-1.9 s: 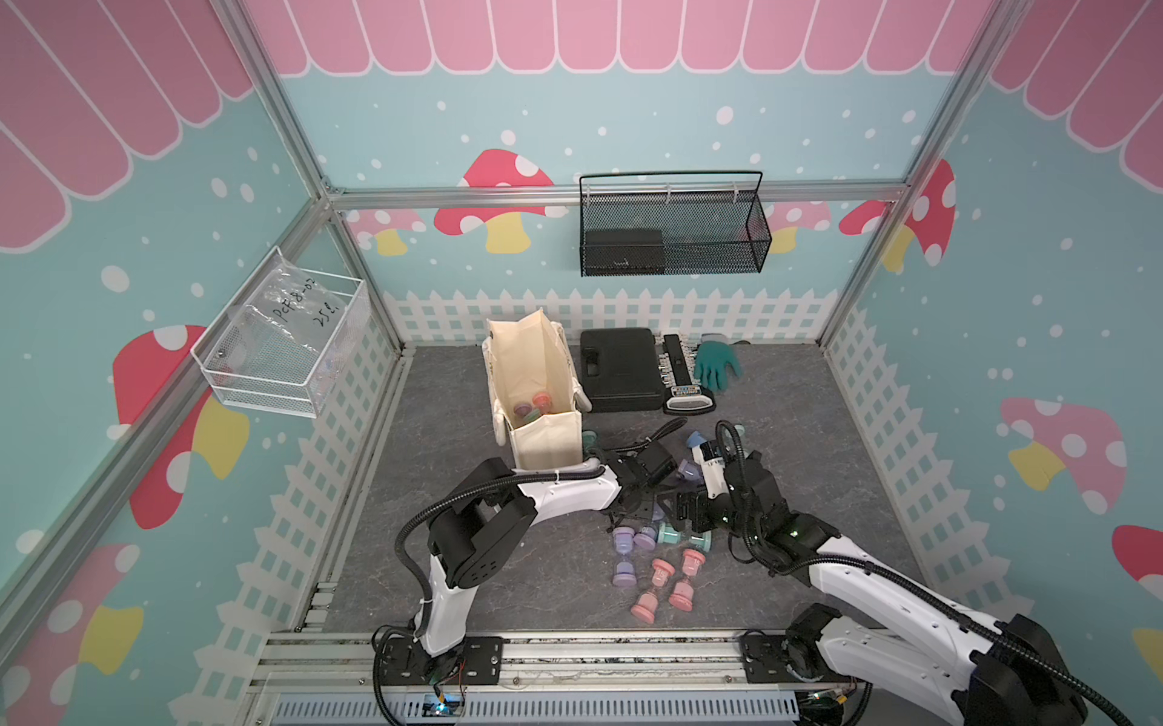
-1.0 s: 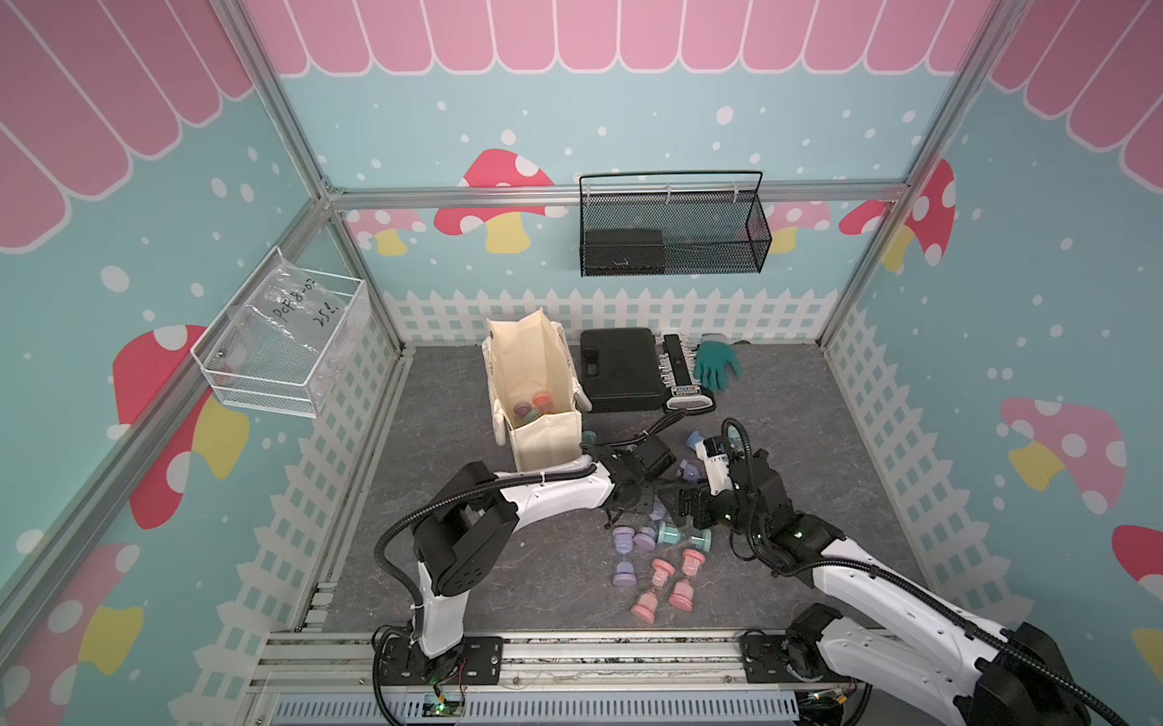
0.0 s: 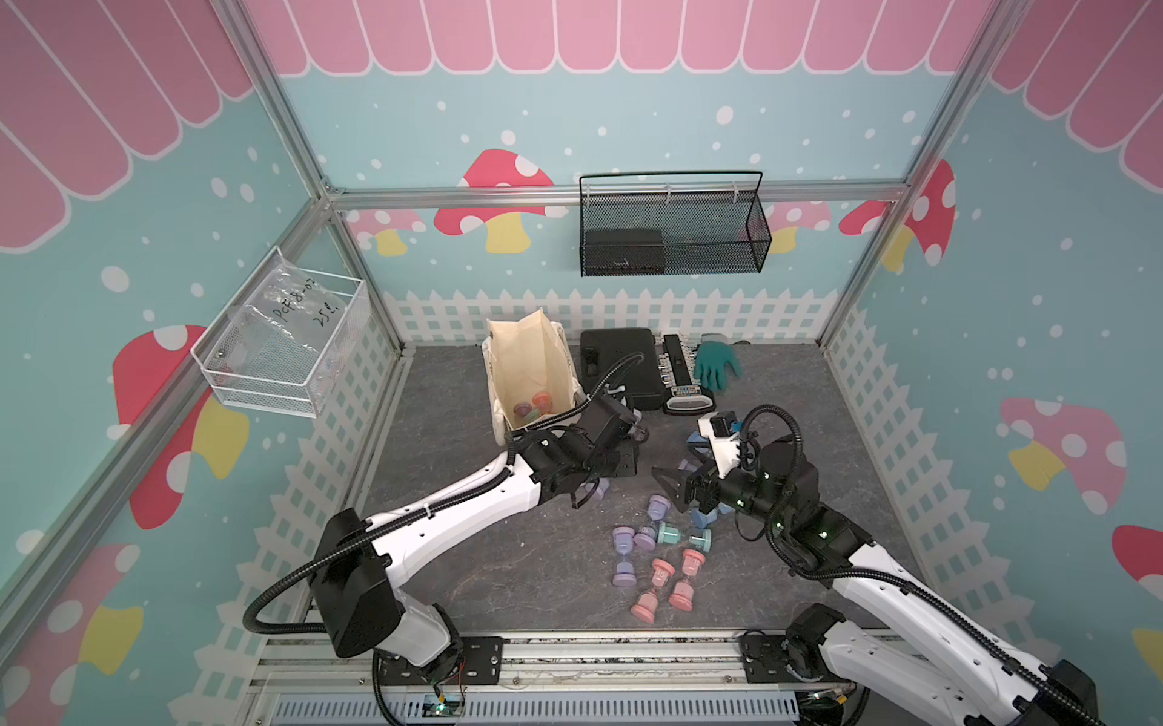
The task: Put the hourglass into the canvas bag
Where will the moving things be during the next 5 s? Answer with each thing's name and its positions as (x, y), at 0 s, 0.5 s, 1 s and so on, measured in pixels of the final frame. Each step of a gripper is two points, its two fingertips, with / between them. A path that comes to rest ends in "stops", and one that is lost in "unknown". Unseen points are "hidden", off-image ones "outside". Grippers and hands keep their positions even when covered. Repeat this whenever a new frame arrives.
purple hourglass: (634, 423) (587, 378) hidden hidden hidden hidden hidden (551, 407) hidden hidden (551, 406)
robot's left gripper: (616, 451)/(636, 451) (578, 411)/(598, 408) (542, 371)/(563, 366) (534, 376)/(552, 370) (531, 394)/(549, 389) (531, 398)/(549, 393) (524, 390)/(547, 382) (519, 367)/(547, 360) (556, 386)/(589, 389) (587, 439)/(616, 446) (595, 460)/(621, 468)
robot's right gripper: (653, 470)/(686, 447) (635, 451)/(664, 420) (621, 438)/(647, 406) (612, 433)/(636, 402) (611, 433)/(635, 402) (611, 431)/(637, 401) (615, 428)/(641, 397) (626, 425)/(656, 398) (641, 441)/(673, 421) (646, 473)/(678, 455) (651, 479)/(683, 460)

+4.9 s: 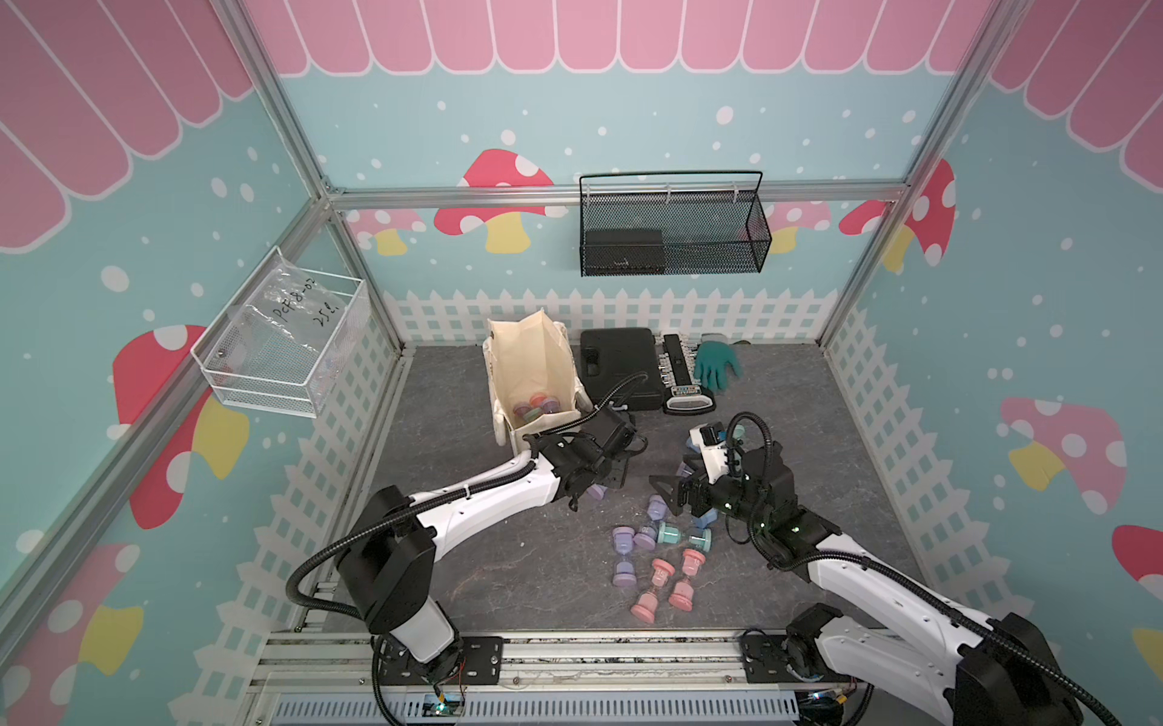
purple hourglass: (607, 477) hidden hidden hidden hidden hidden hidden (580, 361) hidden hidden hidden
robot's left gripper: (595, 455)/(622, 463) (594, 472)/(618, 480) (595, 481)/(619, 487) (596, 490)/(617, 494) (600, 489)/(618, 493) (604, 479)/(623, 483) (601, 454)/(621, 458) (582, 411)/(604, 414) (537, 377)/(559, 376) (535, 382)/(555, 378) (528, 397)/(547, 392)
robot's right gripper: (650, 478)/(683, 459) (652, 482)/(684, 463) (653, 480)/(686, 462) (654, 479)/(687, 462) (655, 478)/(688, 461) (656, 473)/(689, 454) (655, 461)/(685, 434) (648, 449)/(675, 417) (635, 427)/(659, 394) (623, 417)/(646, 385) (620, 418)/(642, 386)

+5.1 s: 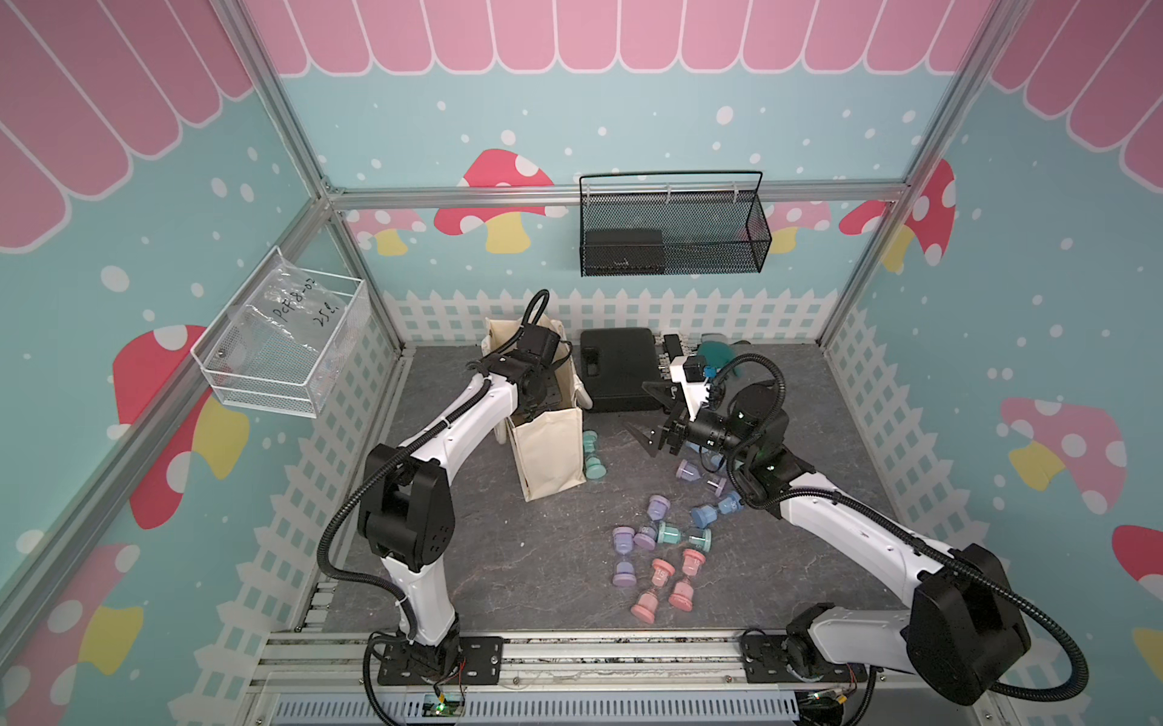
robot's left gripper: (529, 399)/(547, 394) (529, 403)/(548, 398) (523, 395)/(550, 387) (522, 369)/(554, 358) (553, 375)/(589, 369) (604, 415)/(641, 415) (611, 448)/(642, 447) (599, 461)/(628, 458) (590, 463)/(619, 458) (585, 468)/(612, 463) (591, 469)/(609, 465)
robot's right gripper: (620, 417)/(642, 385) (624, 412)/(648, 380) (629, 410)/(654, 377) (637, 411)/(666, 382) (642, 431)/(674, 407) (646, 455)/(679, 436) (658, 463)/(694, 448) stops

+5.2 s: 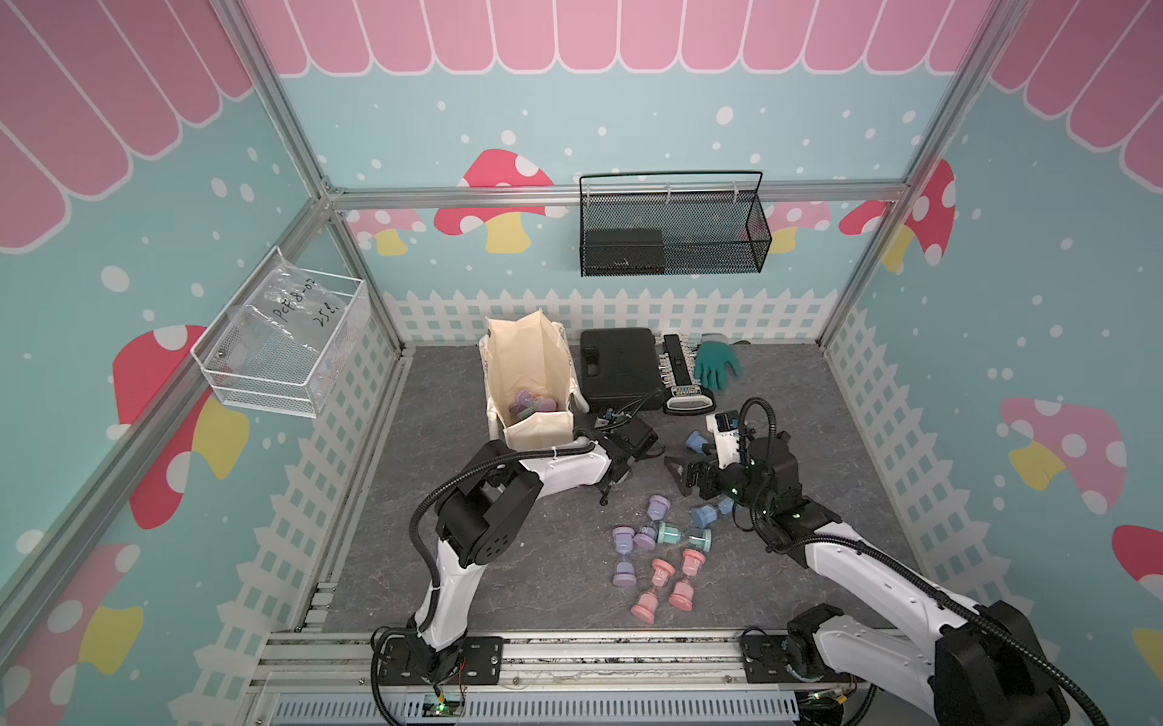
robot's left gripper: (592, 468)/(609, 465) (601, 466)/(618, 463) (609, 449)/(628, 446) (608, 426)/(629, 426) (572, 388)/(594, 387) (526, 370)/(548, 366) (527, 384)/(546, 380) (527, 400)/(545, 395) (525, 405)/(544, 400) (517, 400)/(542, 393) (522, 376)/(555, 370)
robot's right gripper: (666, 459)/(701, 448) (666, 459)/(701, 448) (667, 451)/(701, 435) (661, 442)/(693, 419) (652, 428)/(679, 401) (638, 413)/(659, 387) (626, 411)/(646, 386) (620, 409)/(640, 385) (620, 409)/(641, 385) (623, 407)/(644, 383) (636, 406)/(663, 384)

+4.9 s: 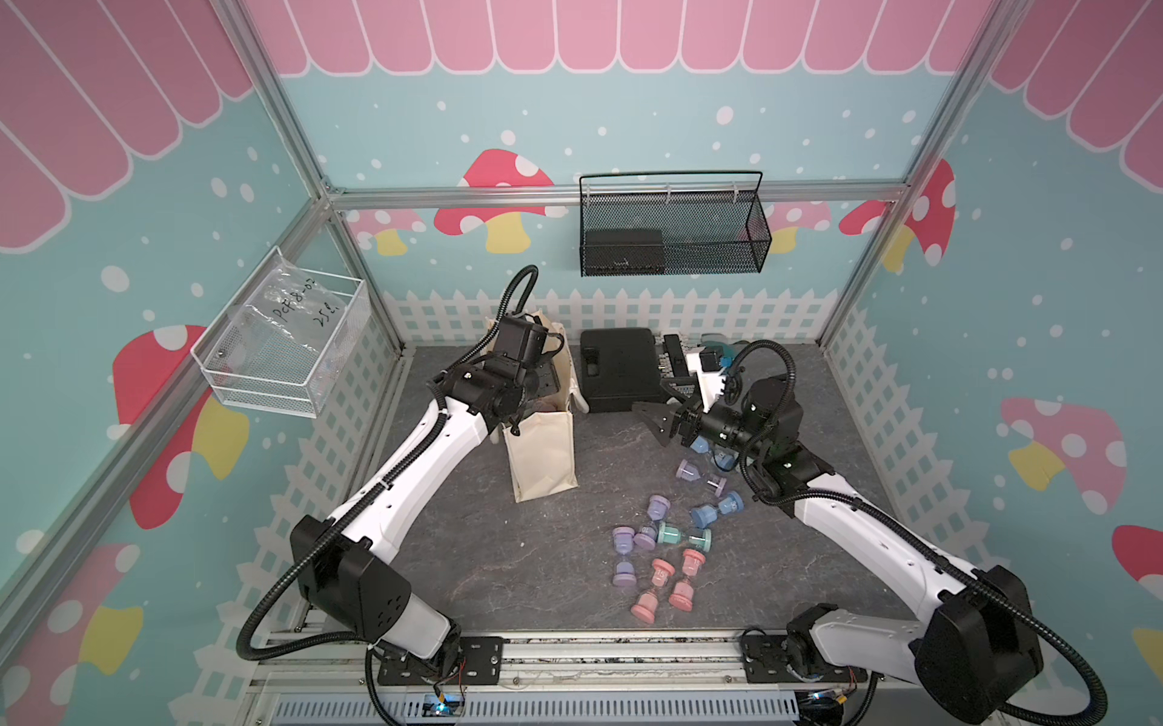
purple hourglass: (623, 555) (623, 555) (623, 555) (623, 555) (623, 555) (621, 555) (617, 550) (612, 537) (606, 515) (591, 479) (567, 433)
robot's left gripper: (518, 378)/(549, 370) (556, 399)/(590, 400) (591, 461)/(623, 467) (613, 519)/(643, 526) (608, 542)/(635, 546) (605, 544)/(628, 546) (606, 539)/(624, 540) (599, 528)/(617, 529) (597, 504)/(615, 506) (591, 464)/(609, 466) (571, 404)/(591, 406)
robot's right gripper: (634, 405)/(660, 382) (653, 423)/(687, 405) (655, 464)/(686, 448) (656, 494)/(685, 478) (659, 501)/(688, 487) (659, 501)/(689, 487) (659, 501)/(689, 487) (658, 502)/(687, 487) (656, 498)/(681, 477) (652, 475)/(676, 449) (640, 445)/(659, 417)

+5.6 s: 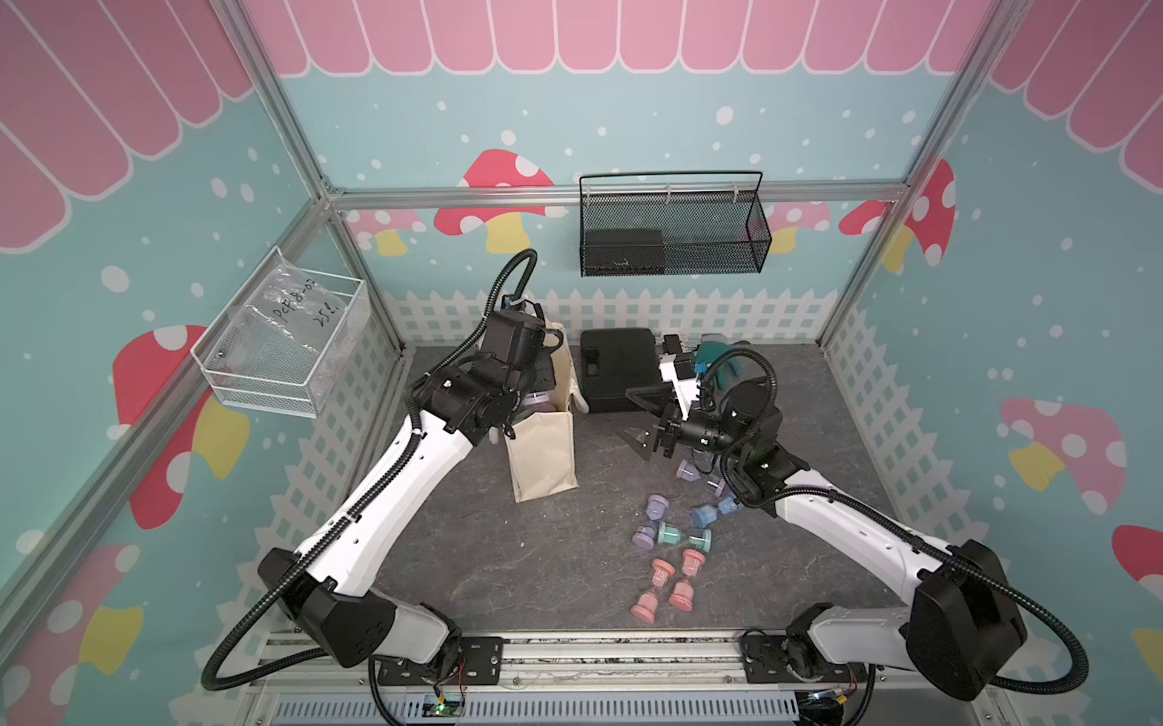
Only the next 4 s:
purple hourglass: (538, 376) (533, 381) (530, 391) (529, 398) (529, 399) (529, 399) hidden hidden (529, 399)
robot's left gripper: (521, 359)/(540, 356) (514, 360)/(531, 356) (519, 379)/(535, 376) (520, 390)/(538, 386) (511, 378)/(536, 372) (516, 357)/(547, 349) (558, 388)/(592, 386) (588, 440)/(624, 444) (625, 498)/(658, 508)
robot's right gripper: (610, 422)/(626, 393) (598, 418)/(614, 389) (595, 413)/(613, 383) (596, 411)/(615, 381) (601, 410)/(622, 381) (618, 409)/(645, 383) (633, 425)/(664, 403) (649, 462)/(683, 444) (659, 484)/(696, 475)

